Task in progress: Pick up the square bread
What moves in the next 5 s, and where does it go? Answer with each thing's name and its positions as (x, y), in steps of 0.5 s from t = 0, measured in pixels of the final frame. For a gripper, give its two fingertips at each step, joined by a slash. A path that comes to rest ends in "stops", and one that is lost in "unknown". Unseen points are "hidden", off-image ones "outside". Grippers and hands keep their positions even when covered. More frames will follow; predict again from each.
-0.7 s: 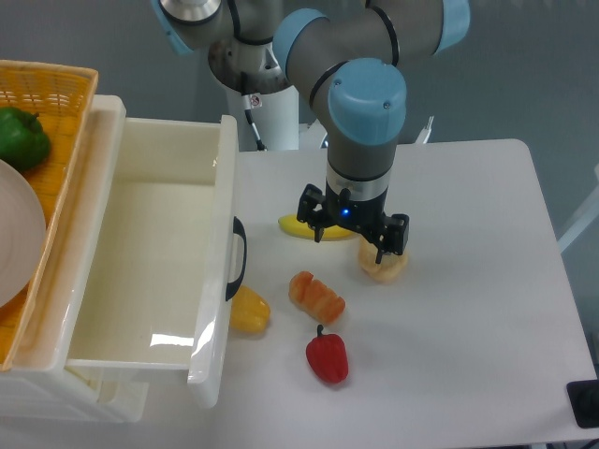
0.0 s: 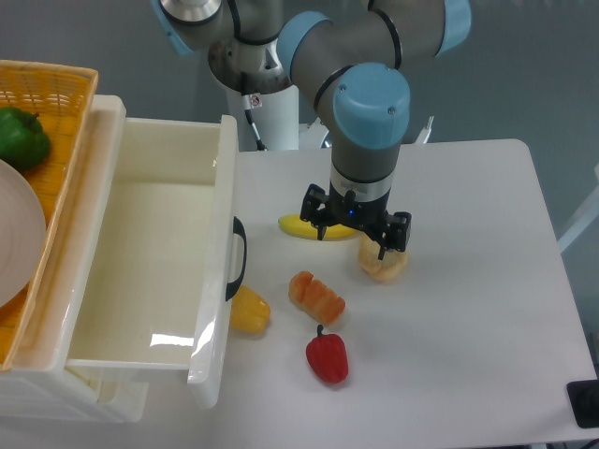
orange ridged bread: (316, 297) (316, 297) (316, 297) (316, 297) (316, 297) (316, 297) (316, 297) (316, 298) (318, 300) (326, 300) (335, 283)
gripper: (381, 254)/(325, 236) (358, 248)/(305, 238) (353, 264)/(301, 270) (352, 274)/(302, 283) (350, 282)/(301, 290) (347, 289)/(299, 299) (346, 289)/(300, 304) (339, 291)/(294, 304) (324, 296)/(310, 301) (328, 303)/(325, 304) (336, 284)/(332, 283)

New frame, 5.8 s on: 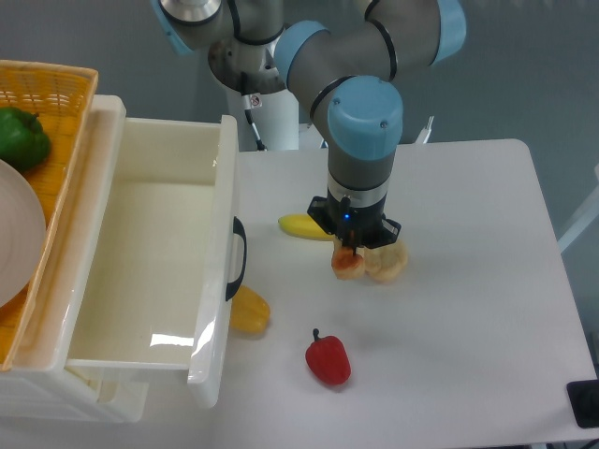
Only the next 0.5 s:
orange ridged bread: (348, 256) (339, 241)
gripper: (353, 248)/(350, 247) (344, 231)/(341, 230)

